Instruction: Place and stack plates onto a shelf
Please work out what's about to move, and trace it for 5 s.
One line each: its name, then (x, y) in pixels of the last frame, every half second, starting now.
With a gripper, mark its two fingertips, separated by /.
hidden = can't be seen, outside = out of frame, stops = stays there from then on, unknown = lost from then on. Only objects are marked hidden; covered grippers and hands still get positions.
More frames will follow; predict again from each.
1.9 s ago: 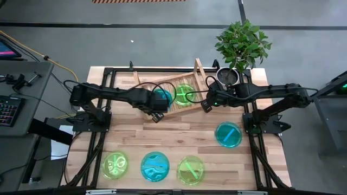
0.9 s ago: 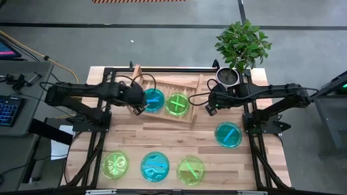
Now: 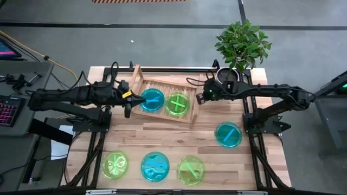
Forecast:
green plate: (115, 165) (115, 165) (115, 165) (115, 165) (115, 165) (115, 165) (115, 165) (114, 167) (121, 165) (159, 127) (174, 105)
robot's left gripper: (146, 100)/(146, 100) (151, 100)/(151, 100) (148, 99)/(148, 99) (152, 112)/(152, 115) (128, 140)/(127, 146) (127, 153)/(122, 159) (125, 152)/(121, 158) (123, 156)/(121, 159) (122, 152)/(122, 152) (154, 121)/(154, 121) (163, 101)/(163, 101)
robot's right gripper: (202, 94)/(202, 94) (200, 78)/(200, 78) (203, 95)/(203, 95) (204, 101)/(204, 101) (205, 101)/(205, 101) stops

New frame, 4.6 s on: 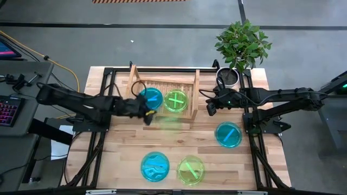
green plate: (169, 118) (175, 102) stops
robot's left gripper: (157, 112)/(157, 112) (164, 101)/(164, 101) (163, 103)/(163, 102) (164, 100)/(166, 100) (164, 96)/(168, 96) (165, 93)/(165, 97) (147, 91)/(146, 96) stops
robot's right gripper: (206, 101)/(206, 101) (206, 100)/(206, 100) (207, 100)/(207, 100) (207, 99)/(207, 99) (207, 99)/(207, 99) (204, 100)/(204, 100) (203, 104)/(203, 104) (224, 139)/(227, 137) (231, 155)/(236, 154) (232, 144)/(237, 144) (226, 150)/(229, 146)

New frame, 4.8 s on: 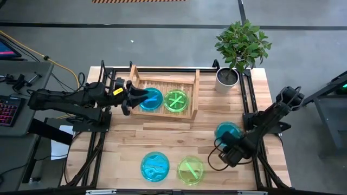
blue plate: (228, 135) (230, 133) (231, 131) (230, 131) (226, 134) (222, 138) (220, 140) (220, 140) (220, 140) (221, 138) (221, 136)
robot's right gripper: (225, 149)/(229, 146) (227, 150)/(229, 146) (228, 146)/(230, 143) (226, 143)/(226, 143) (217, 152)/(217, 152) (216, 154)/(217, 153) (216, 159)/(219, 153) (214, 158)/(217, 152) (215, 156)/(219, 151) (219, 149)/(221, 145) (221, 147)/(221, 147)

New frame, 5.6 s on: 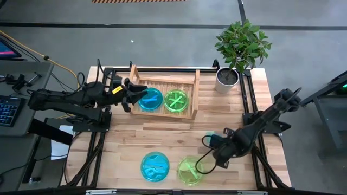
blue plate: (219, 143) (196, 128) (174, 114) (151, 99) stops
robot's left gripper: (147, 87)/(147, 91) (142, 79)/(140, 83) (131, 70)/(127, 74) (130, 70)/(127, 74) (131, 70)/(128, 74) (133, 72)/(130, 76) (133, 72)/(130, 76) (136, 75)/(134, 79) (144, 86)/(144, 91) (156, 97)/(156, 103) (151, 127)/(151, 132)
robot's right gripper: (219, 150)/(219, 150) (194, 149)/(194, 149) (173, 113)/(173, 113) (155, 106)/(155, 106) (149, 103)/(149, 103) (146, 106)/(146, 106) (148, 107)/(149, 101) (159, 114)/(160, 106) (183, 136)/(184, 129) (187, 132)/(189, 125) (188, 133)/(190, 126)

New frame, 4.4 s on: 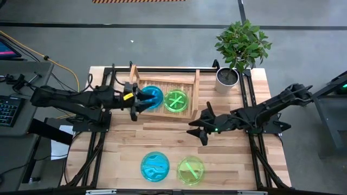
blue plate: (155, 166) (155, 166) (155, 166) (155, 167) (152, 169) (152, 169) (152, 169) (156, 160) (169, 120) (167, 94) (165, 107)
robot's left gripper: (155, 96)/(155, 102) (154, 117)/(155, 122) (146, 150)/(147, 155) (149, 153)/(152, 157) (150, 152)/(152, 156) (149, 154)/(151, 159) (148, 156)/(149, 159) (151, 153)/(151, 153) (157, 115)/(157, 115) (155, 98)/(155, 98) (155, 115)/(155, 115)

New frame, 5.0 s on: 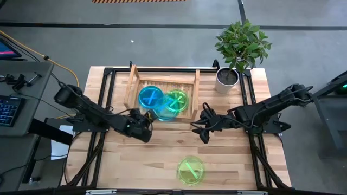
blue plate: (165, 107) (160, 99) (154, 93) (149, 92) (148, 94) stops
robot's left gripper: (155, 115)/(155, 115) (153, 101)/(153, 101) (146, 101)/(146, 101) (141, 98)/(141, 98) (139, 99)/(141, 98) (138, 103)/(142, 101) (144, 104)/(149, 103) (158, 121)/(157, 126) (158, 123)/(157, 127) (158, 123)/(157, 127) (157, 115)/(157, 118)
robot's right gripper: (192, 131)/(195, 124) (192, 131)/(195, 124) (192, 131)/(195, 125) (192, 131)/(195, 125) (192, 131)/(195, 125) (192, 131)/(195, 125) (192, 131)/(195, 125) (197, 145)/(200, 141) (201, 172)/(207, 170) (198, 169)/(204, 168) (202, 165)/(202, 165)

